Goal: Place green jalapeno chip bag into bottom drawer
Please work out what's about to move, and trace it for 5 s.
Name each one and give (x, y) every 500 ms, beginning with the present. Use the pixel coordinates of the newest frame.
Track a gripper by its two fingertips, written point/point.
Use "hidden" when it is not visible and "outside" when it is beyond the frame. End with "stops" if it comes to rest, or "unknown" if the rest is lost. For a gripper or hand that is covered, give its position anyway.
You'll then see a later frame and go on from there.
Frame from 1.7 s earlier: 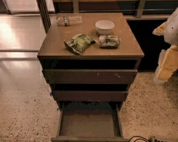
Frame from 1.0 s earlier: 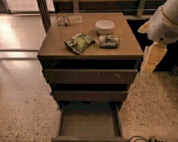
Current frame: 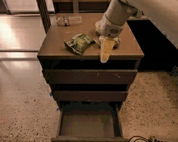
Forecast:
green jalapeno chip bag: (80, 44) (80, 44) (80, 44) (80, 44) (80, 44) (78, 45) (77, 45) (78, 46) (78, 46) (83, 44) (88, 42)
silver and green soda can: (110, 42) (110, 42) (110, 42) (110, 42) (110, 42) (110, 42) (110, 42) (110, 42) (110, 42) (112, 43) (115, 45)
robot gripper: (103, 62)/(96, 30) (99, 59)/(90, 29) (94, 57)/(84, 29) (89, 56)/(78, 30) (84, 59)/(72, 37) (81, 57)/(73, 40) (80, 55)/(75, 43) (80, 55)/(76, 46) (80, 55)/(76, 46) (83, 52)/(81, 44) (86, 49)/(85, 42)

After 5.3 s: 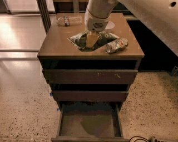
green jalapeno chip bag: (92, 40) (92, 46) (93, 52) (90, 73) (86, 82) (83, 96) (81, 110) (82, 113) (87, 121) (91, 122) (94, 121)
robot gripper: (88, 47)/(88, 41) (88, 53)/(88, 46) (88, 58)/(88, 51) (86, 80)/(86, 73) (83, 88)/(83, 83) (80, 102)/(81, 97) (77, 116)/(78, 111) (79, 119)/(80, 114) (83, 127)/(84, 122) (87, 128)/(87, 123) (90, 127)/(91, 122)

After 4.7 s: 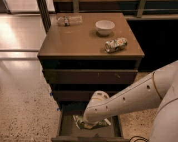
green jalapeno chip bag: (91, 122) (96, 121) (98, 122) (98, 124) (96, 125) (95, 125) (98, 129) (101, 133) (100, 132) (99, 131) (99, 131)
dark gray drawer: (90, 122) (90, 122) (90, 122) (90, 122) (90, 122) (90, 122) (90, 122) (90, 125) (90, 128) stops
robot gripper: (87, 128)/(87, 123) (92, 126)/(93, 121) (94, 127)/(95, 122) (94, 129)/(95, 124) (92, 129)/(94, 125) (91, 129)/(93, 125) (94, 131)/(96, 127) (97, 134)/(99, 130) (97, 133)/(98, 129) (95, 131)/(97, 128) (95, 132)/(97, 127)

